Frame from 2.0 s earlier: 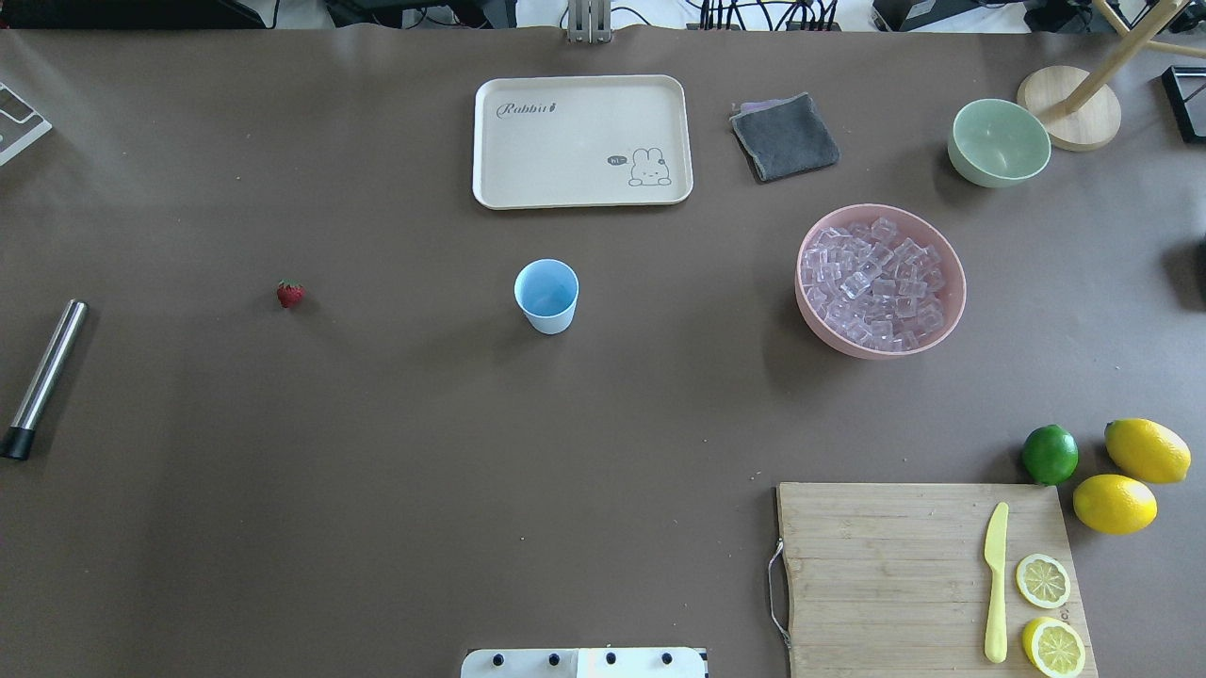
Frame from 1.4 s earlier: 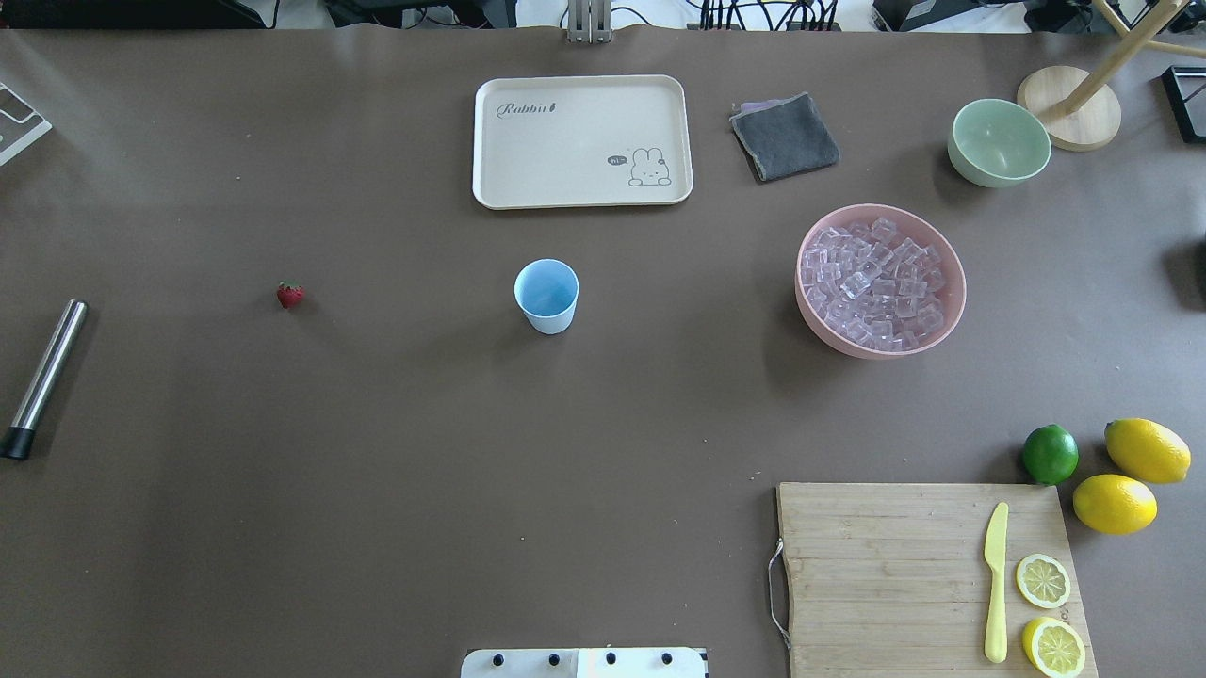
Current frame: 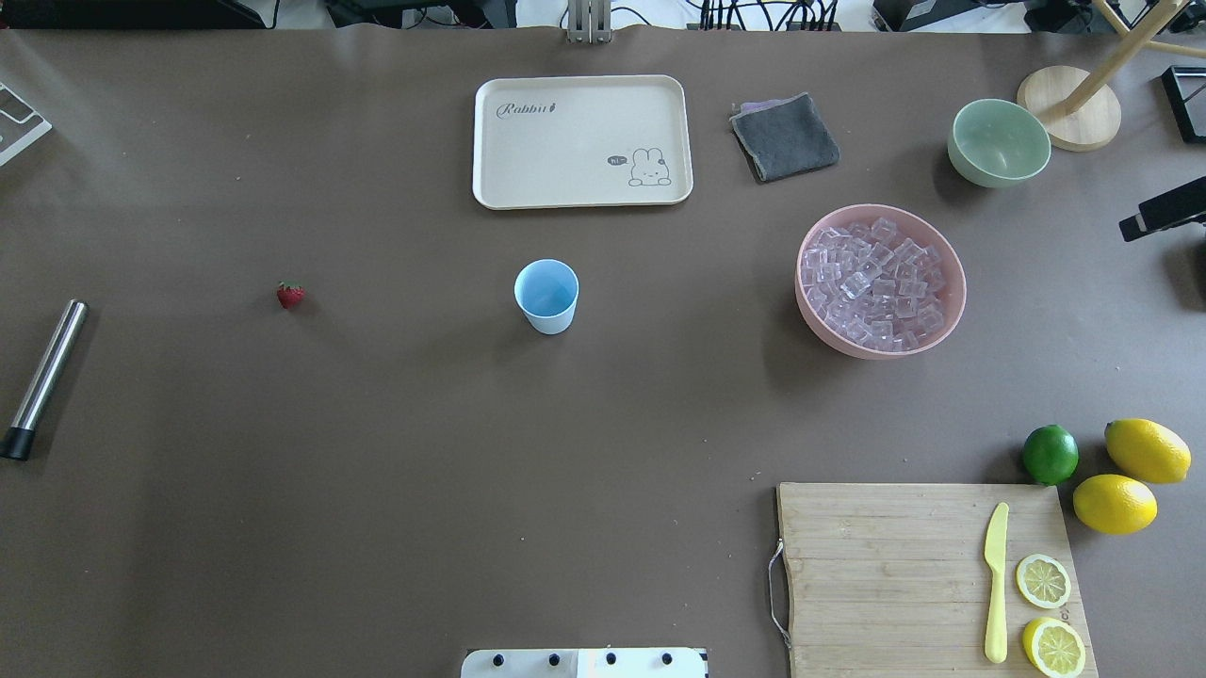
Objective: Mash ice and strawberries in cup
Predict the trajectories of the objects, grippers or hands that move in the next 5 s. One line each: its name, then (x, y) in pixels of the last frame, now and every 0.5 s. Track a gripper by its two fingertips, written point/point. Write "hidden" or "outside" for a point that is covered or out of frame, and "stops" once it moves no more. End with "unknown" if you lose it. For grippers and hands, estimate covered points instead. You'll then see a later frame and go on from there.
robot's right gripper: (1129, 234)/(1203, 219) (944, 253)/(1011, 230) (883, 263)/(949, 243) (867, 254)/(930, 236) (868, 245)/(928, 228) (871, 240)/(929, 232) (880, 225)/(938, 229) (883, 233)/(938, 240) (881, 243)/(930, 248) (888, 244)/(924, 248) (888, 245)/(913, 247)

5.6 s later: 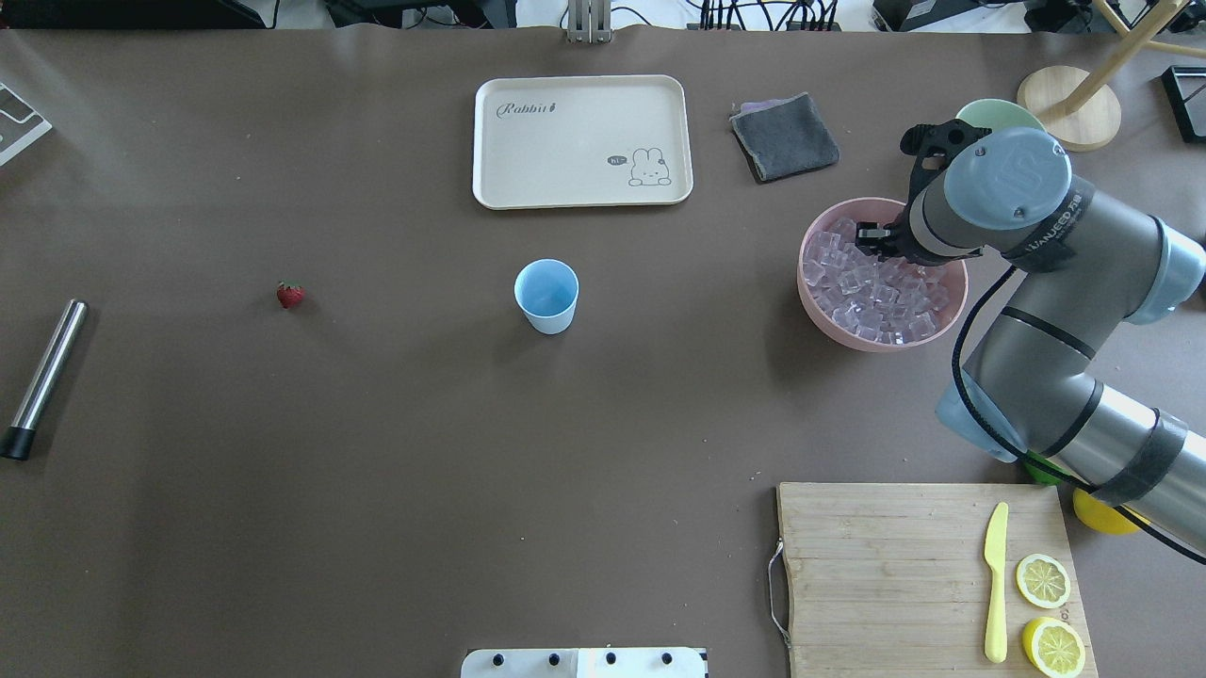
clear ice cube: (880, 250) (879, 239) (851, 226) (732, 236) (588, 267) (543, 282) (547, 294) (548, 307) stops
robot's right gripper: (885, 252)/(909, 254) (887, 248)/(912, 249) (853, 216)/(877, 220) (713, 225)/(737, 234) (570, 258)/(594, 268) (532, 260)/(555, 269) (531, 261)/(556, 270) (563, 253)/(618, 272) (723, 235)/(793, 251) (833, 237)/(900, 247) (873, 252)/(935, 261)

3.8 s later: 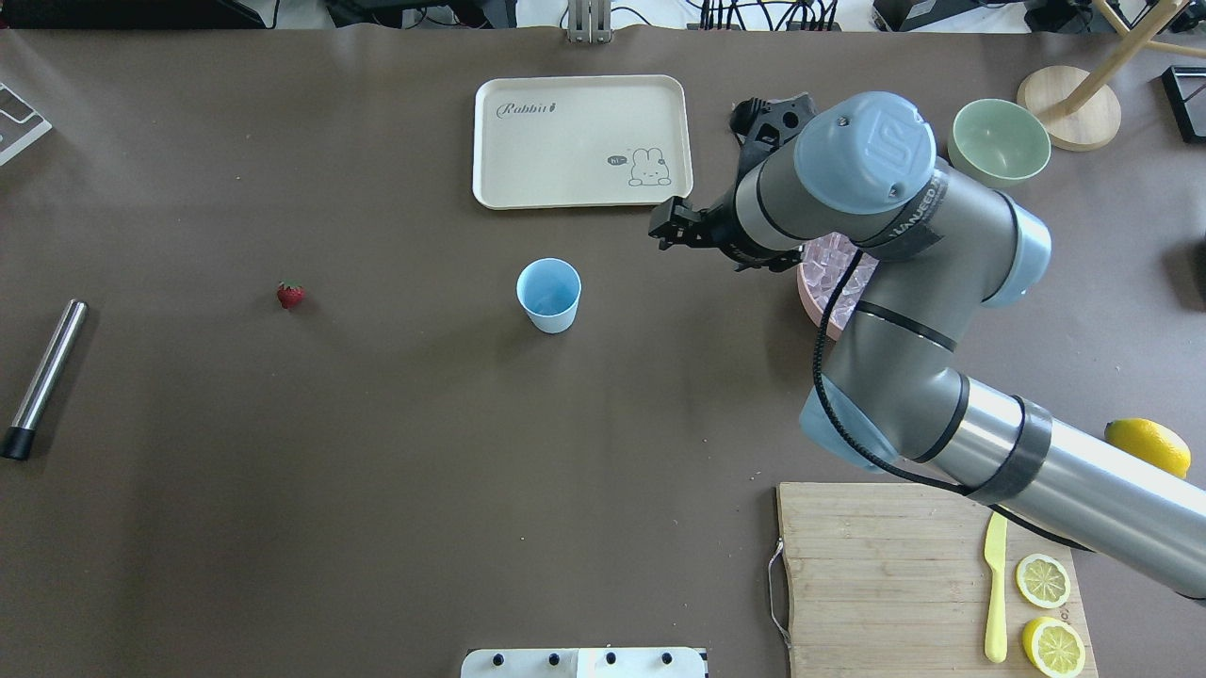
robot's right gripper: (666, 239)/(734, 259) (807, 231)/(876, 243) (861, 247)/(926, 256) (864, 272)/(924, 278) (852, 290)/(906, 294) (851, 302)/(890, 304) (860, 303)/(886, 305) (866, 300)/(880, 301) (843, 279)/(876, 282) (846, 288)/(890, 290) (858, 299)/(898, 301)

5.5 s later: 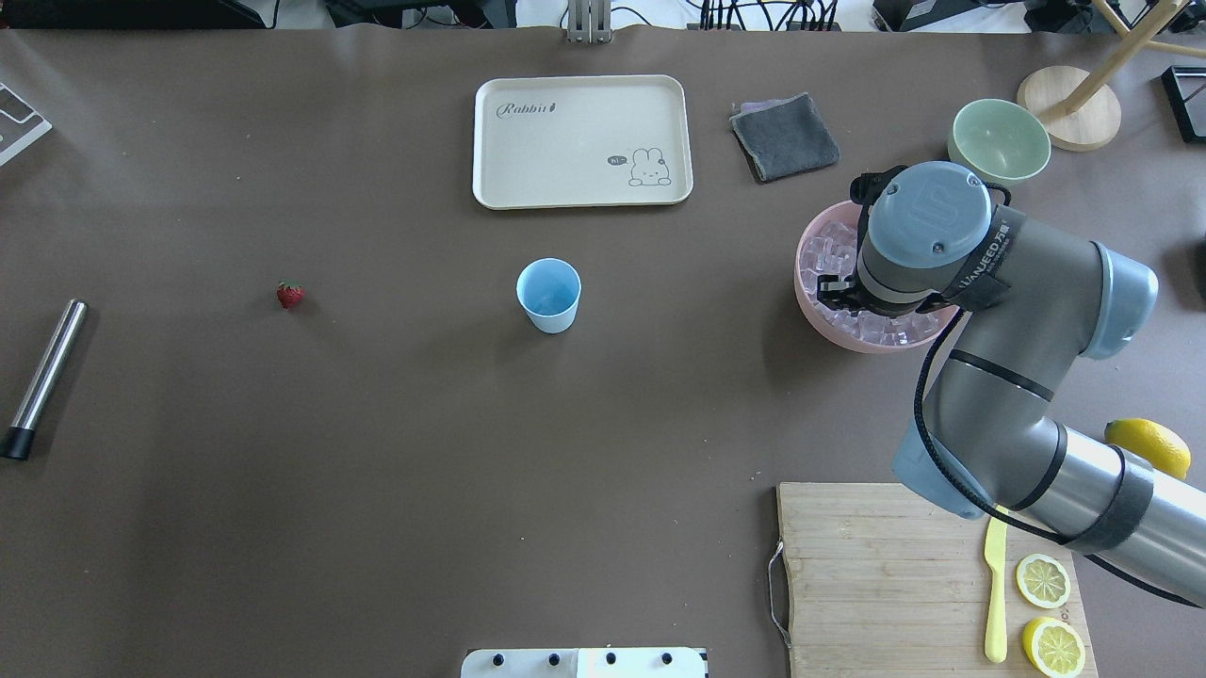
clear ice cube: (854, 311) (852, 316) (850, 315) (808, 271) (676, 256) (574, 272) (549, 287) (551, 297) stops
robot's right gripper: (856, 307)/(892, 309) (857, 312)/(889, 313) (859, 309)/(882, 309) (817, 262)/(840, 263) (672, 230)/(694, 235) (561, 252)/(582, 258) (541, 264)/(561, 271) (527, 256)/(580, 272) (615, 232)/(689, 242) (795, 252)/(870, 246) (844, 252)/(919, 256)

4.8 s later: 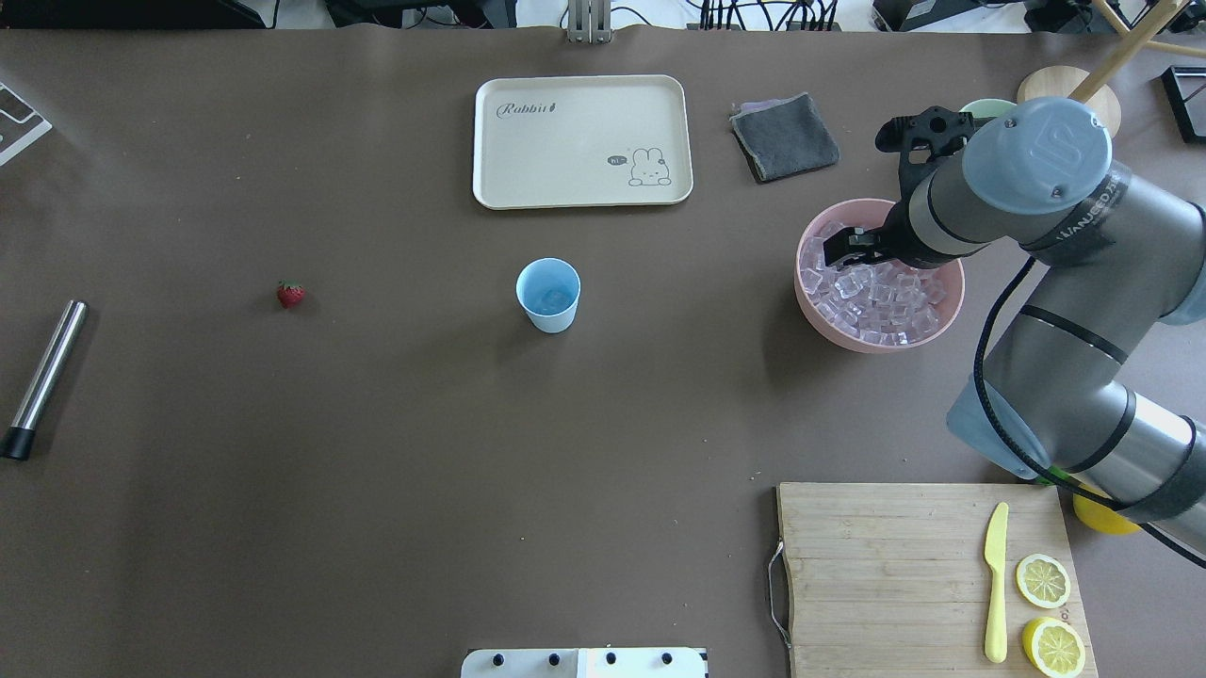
robot's right gripper: (839, 260)/(915, 256) (845, 237)/(920, 250) (851, 282)/(927, 282) (864, 299)/(926, 282) (888, 303)/(948, 275) (903, 309)/(956, 278) (908, 308)/(946, 286) (902, 312)/(942, 289) (904, 318)/(943, 296) (908, 318)/(937, 302) (912, 310)/(929, 301)

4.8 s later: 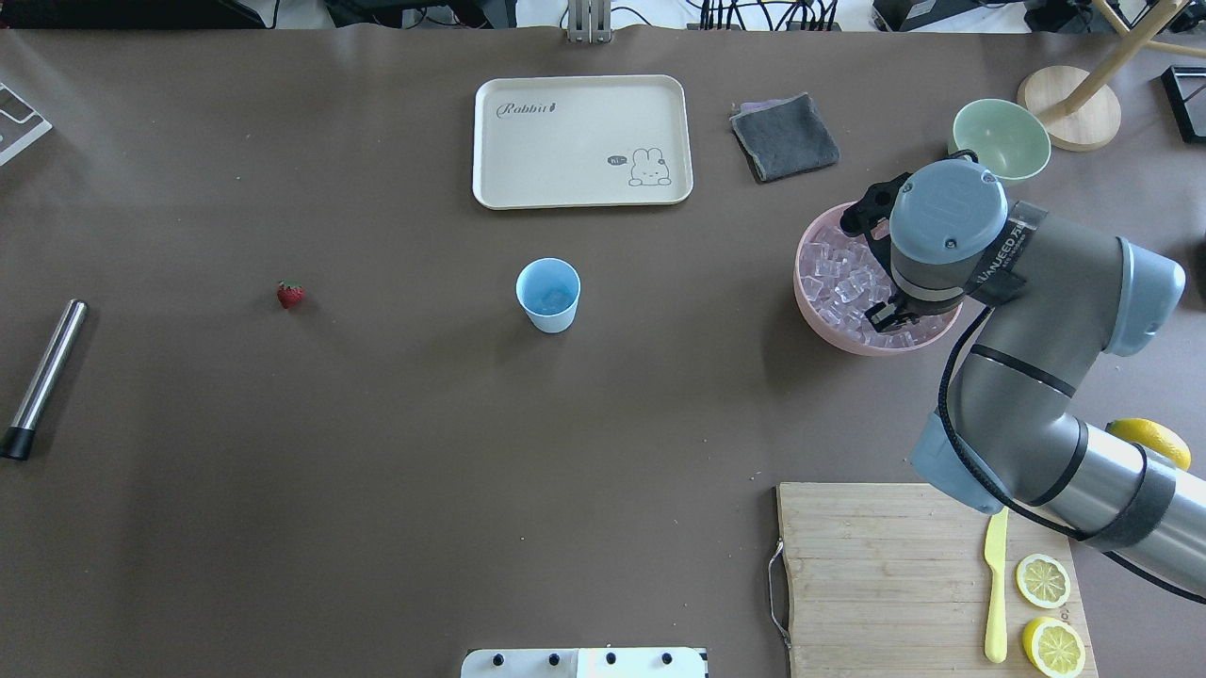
clear ice cube: (893, 316) (852, 286) (810, 256) (707, 257) (590, 266) (546, 279) (545, 293) stops
robot's left gripper: outside outside outside outside outside outside outside outside outside outside (34, 155)/(107, 156)
robot's right gripper: (912, 315)/(933, 303) (911, 295)/(927, 286) (836, 254)/(854, 247) (646, 237)/(664, 236) (548, 236)/(565, 236) (541, 259)/(560, 259) (538, 268)/(567, 267) (586, 244)/(656, 239) (812, 187)/(879, 175) (1122, 168)/(1190, 151) outside

